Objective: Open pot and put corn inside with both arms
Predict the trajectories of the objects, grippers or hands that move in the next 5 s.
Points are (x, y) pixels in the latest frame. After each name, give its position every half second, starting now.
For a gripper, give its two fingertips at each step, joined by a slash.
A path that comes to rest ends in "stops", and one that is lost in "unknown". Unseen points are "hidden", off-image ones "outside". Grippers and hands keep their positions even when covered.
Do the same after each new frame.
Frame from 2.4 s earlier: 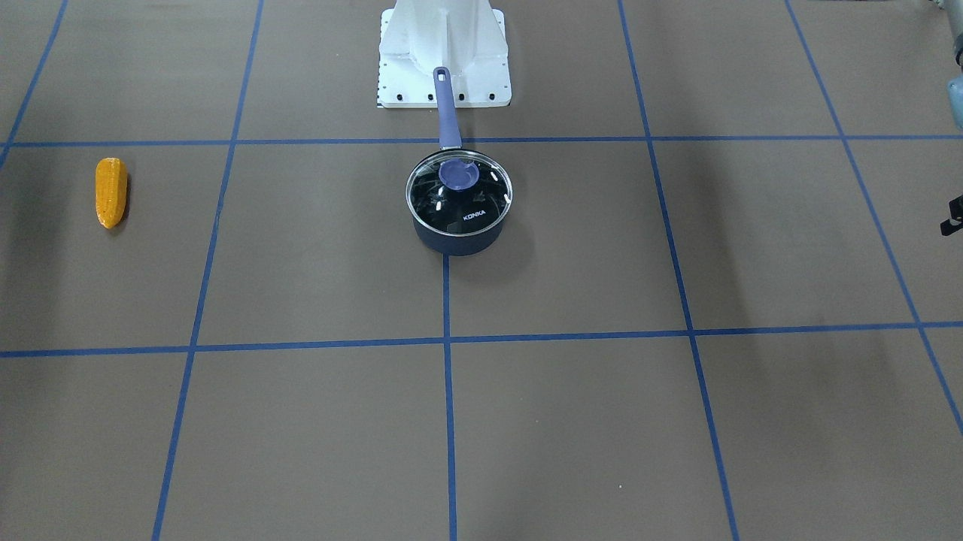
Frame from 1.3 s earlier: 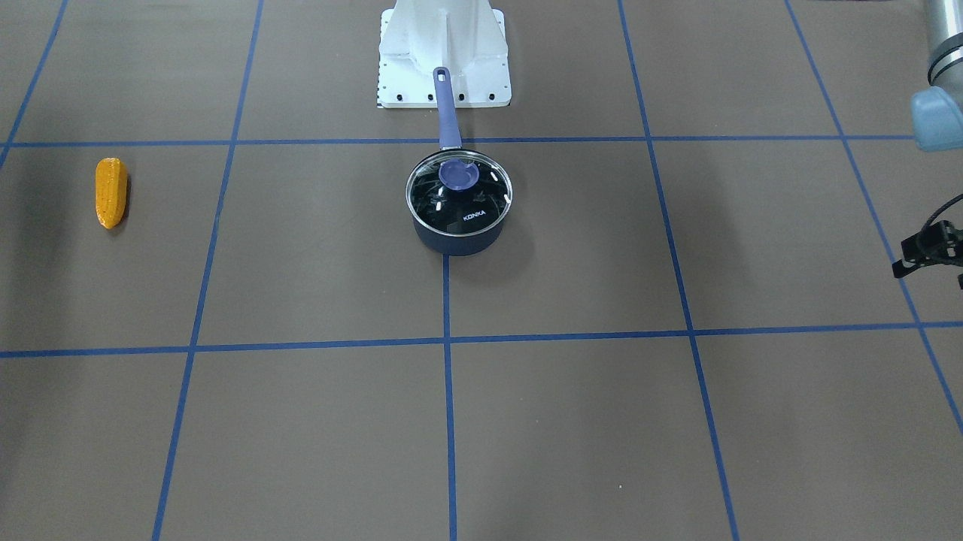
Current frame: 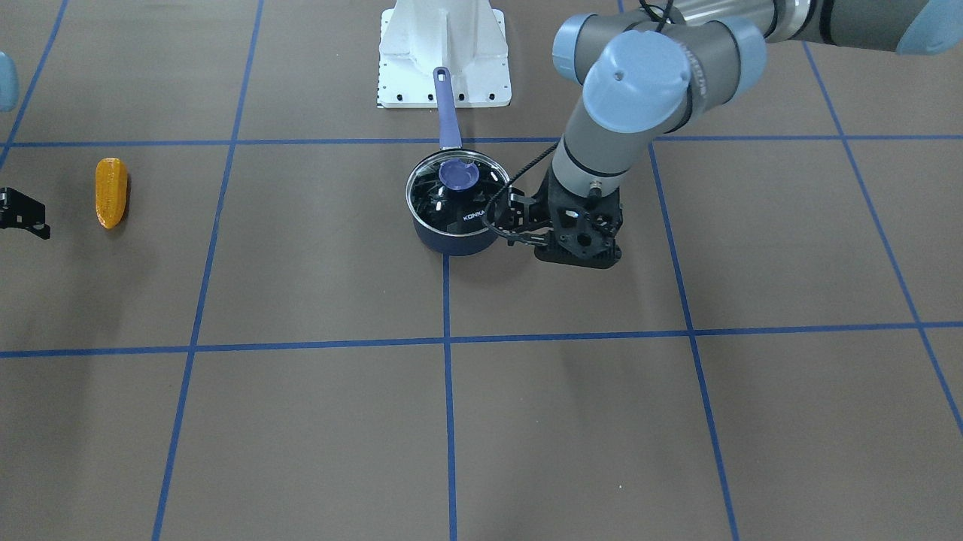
yellow corn cob: (110, 192) (110, 192) (110, 192) (111, 192) (114, 193) (117, 194) (124, 198) (135, 208) (140, 212) stops
robot's left gripper: (573, 248)/(512, 239) (524, 229)/(465, 216) (508, 217)/(450, 203) (506, 212)/(448, 199) (506, 212)/(449, 198) (507, 211)/(449, 197) (508, 211)/(451, 198) (498, 205)/(442, 190) (494, 189)/(440, 175) (488, 180)/(436, 166) (486, 179)/(435, 165)
robot's right gripper: (45, 233)/outside (95, 212)/(36, 223) (130, 198)/(75, 210) (144, 184)/(91, 196) (140, 177)/(90, 189) (135, 178)/(99, 186) (134, 181)/(111, 187) (149, 193)/(126, 200) (158, 199)/(134, 206) stops

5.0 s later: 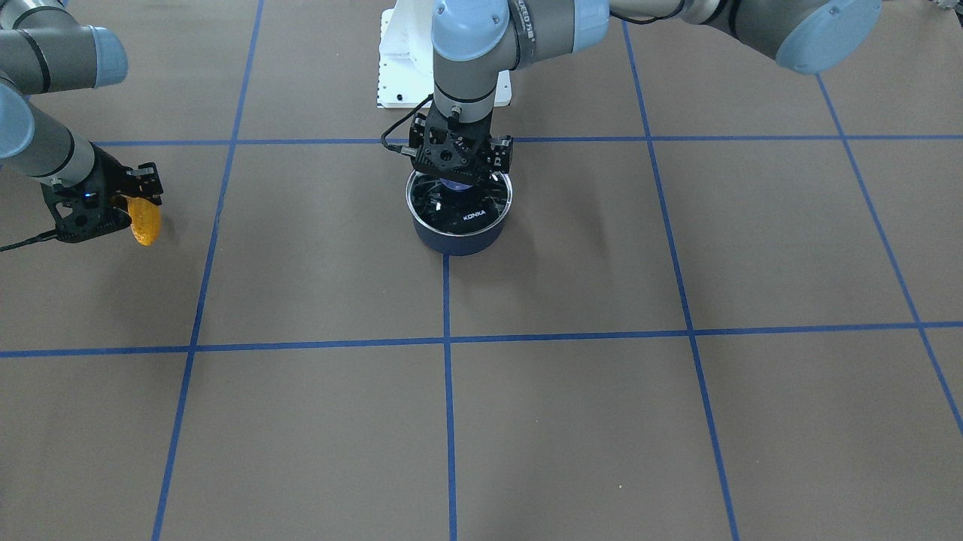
yellow corn cob: (143, 215) (156, 219) (168, 223) (218, 218) (279, 211) (340, 204) (401, 196) (451, 194) (472, 203) stops
glass lid with blue knob: (459, 191) (457, 192) (455, 192) (465, 199) (484, 208) (553, 233) (622, 257) (688, 275) (737, 277) (743, 280) (744, 283)
robot's left gripper: (486, 179)/(435, 165) (481, 178)/(437, 168) (478, 177)/(439, 168) (484, 182)/(445, 173) (513, 191)/(473, 181) (586, 220)/(545, 207) (666, 249)/(624, 233) (724, 265)/(682, 248) (773, 268)/(731, 252) (790, 271)/(749, 255) (794, 268)/(753, 252)
robot's right gripper: (158, 200)/(134, 207) (158, 201)/(134, 208) (172, 204)/(148, 212) (240, 206)/(215, 214) (292, 192)/(267, 200) (365, 172)/(343, 182) (427, 160)/(406, 171) (452, 143)/(405, 168) (424, 154)/(374, 178) (310, 199)/(252, 217) (111, 274)/(36, 286)

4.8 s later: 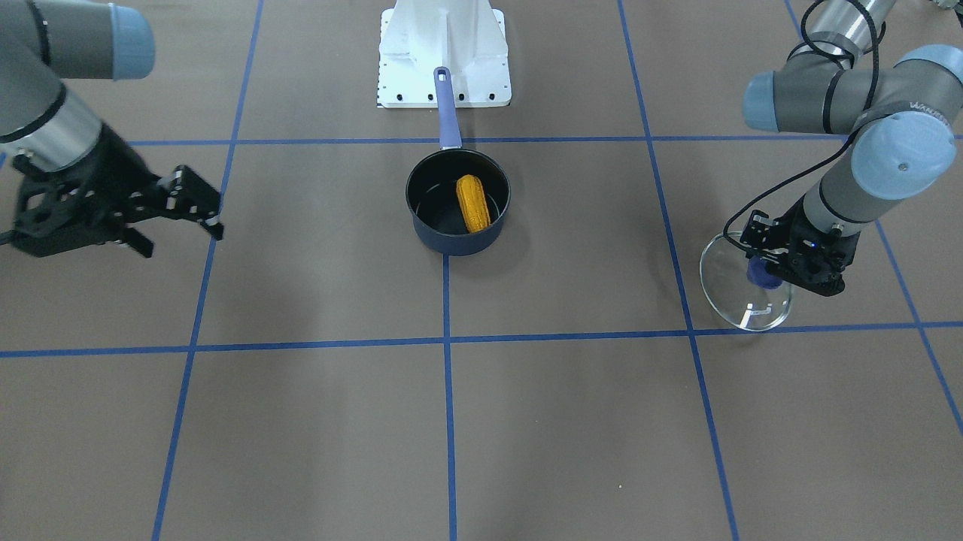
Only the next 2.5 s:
robot's left gripper: (792, 270)/(751, 254) (792, 268)/(751, 250) (832, 272)/(775, 252) outside/(938, 257) outside outside
robot's right gripper: (219, 235)/(155, 251) (25, 294)/outside outside outside outside outside

